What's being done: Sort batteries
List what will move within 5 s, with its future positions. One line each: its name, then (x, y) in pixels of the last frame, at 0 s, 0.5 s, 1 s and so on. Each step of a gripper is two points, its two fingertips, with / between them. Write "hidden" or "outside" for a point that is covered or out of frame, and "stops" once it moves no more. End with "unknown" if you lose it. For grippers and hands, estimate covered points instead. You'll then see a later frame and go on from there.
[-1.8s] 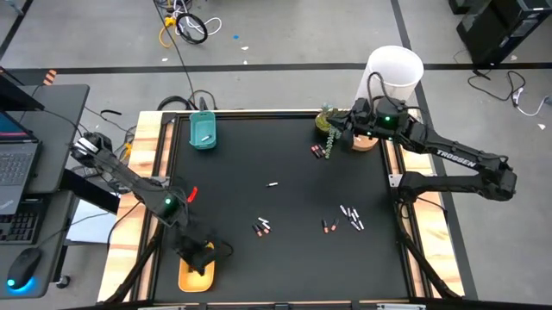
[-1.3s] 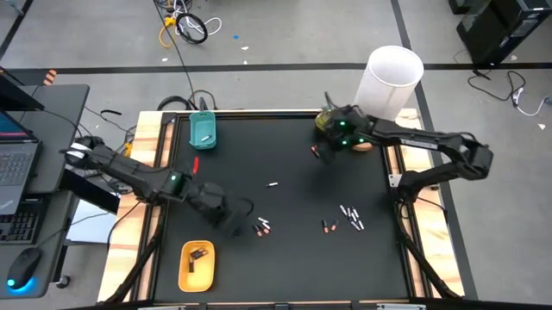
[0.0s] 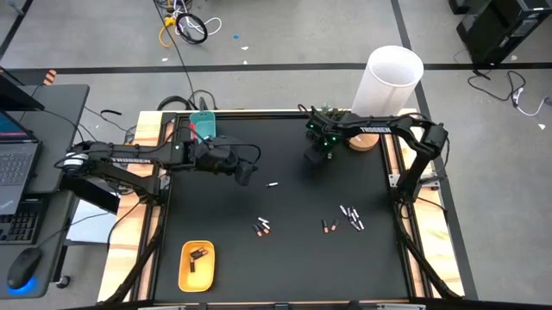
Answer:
right gripper: (309, 149)/(317, 156) (308, 148)/(317, 156) (308, 148)/(317, 156) (309, 150)/(317, 156) (310, 151)/(317, 157) (310, 152)/(313, 157) (309, 153)/(309, 158) stops

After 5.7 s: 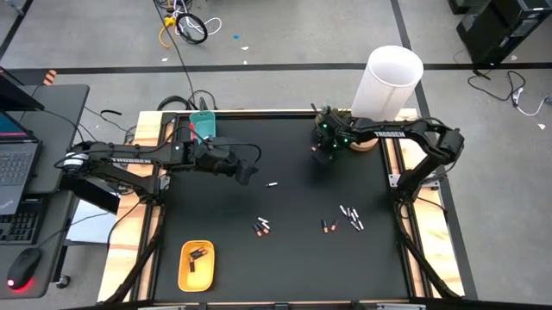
black and copper battery: (316, 152) hidden hidden hidden hidden hidden hidden hidden (306, 158) stops
right gripper: (317, 148)/(311, 154) (316, 147)/(310, 154) (315, 150)/(310, 156) (315, 150)/(310, 156) (314, 151)/(310, 156) (312, 153)/(310, 156) (309, 153)/(306, 157) stops

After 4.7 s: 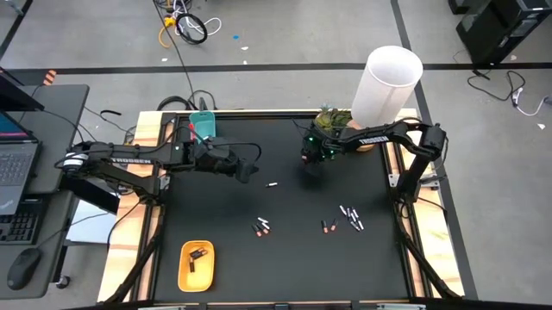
black and copper battery: (307, 158) (306, 159) (305, 160) (304, 160) (302, 161) (292, 158) (282, 154) (279, 160) hidden hidden (279, 168)
left gripper: (260, 167)/(258, 171) (260, 167)/(258, 170) (260, 166)/(258, 170) (260, 166)/(258, 169) (260, 165)/(258, 169) (262, 165)/(260, 169) (267, 164)/(267, 168) (280, 156)/(280, 160) (282, 158)/(282, 161) (282, 158)/(282, 162) (281, 163)/(280, 167)
right gripper: (308, 157)/(306, 160) (307, 157)/(306, 161) (307, 158)/(305, 161) (306, 158)/(304, 162) (304, 160)/(302, 164) (293, 156)/(292, 161) (284, 152)/(284, 156) (281, 158)/(281, 163) (282, 157)/(282, 162) (282, 156)/(282, 161) (285, 151)/(285, 158)

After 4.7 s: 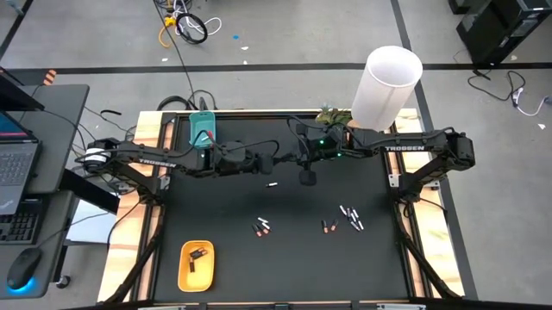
black and copper battery: hidden (279, 168) hidden hidden hidden hidden (210, 264) stops
left gripper: (281, 158)/(281, 162) (280, 166)/(279, 170) (239, 227)/(237, 230) (215, 259)/(212, 261) (214, 268)/(210, 271) (227, 262)/(223, 265) (241, 256)/(236, 260) (253, 241)/(248, 244) (263, 218)/(260, 221) (267, 211)/(265, 214) (267, 211)/(265, 214)
right gripper: (281, 156)/(282, 161) (287, 148)/(287, 156) (300, 131)/(300, 138) (296, 130)/(296, 137) (298, 132)/(297, 138) (303, 134)/(303, 141) (309, 137)/(308, 144) (311, 141)/(310, 148) (311, 147)/(310, 153) (309, 146)/(306, 153) (309, 146)/(305, 153)

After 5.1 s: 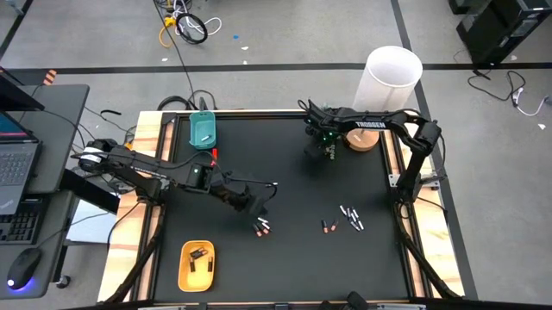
right gripper: (309, 146)/(305, 152) (313, 149)/(309, 156) (312, 154)/(310, 158) (306, 155)/(304, 159) (302, 155)/(300, 159) stops

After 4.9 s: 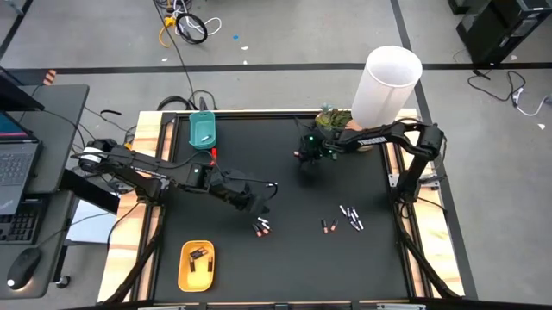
black and copper battery: (299, 154) (292, 151) (294, 164) (292, 168) (290, 167) (283, 176) (274, 192) (267, 203) hidden hidden hidden
left gripper: (269, 209)/(267, 213) (272, 203)/(269, 208) (281, 162)/(281, 166) (288, 161)/(287, 166) (289, 163)/(288, 168) (284, 174)/(283, 178) (275, 190)/(273, 193) (245, 225)/(242, 228) (209, 262)/(205, 263) (208, 263)/(203, 265) (207, 264)/(201, 266)
right gripper: (301, 152)/(299, 157) (293, 149)/(293, 154) (295, 162)/(295, 168) (292, 166)/(293, 171) (291, 166)/(292, 171) (292, 164)/(293, 172) (294, 162)/(296, 174) (296, 157)/(298, 169) (297, 149)/(297, 160) stops

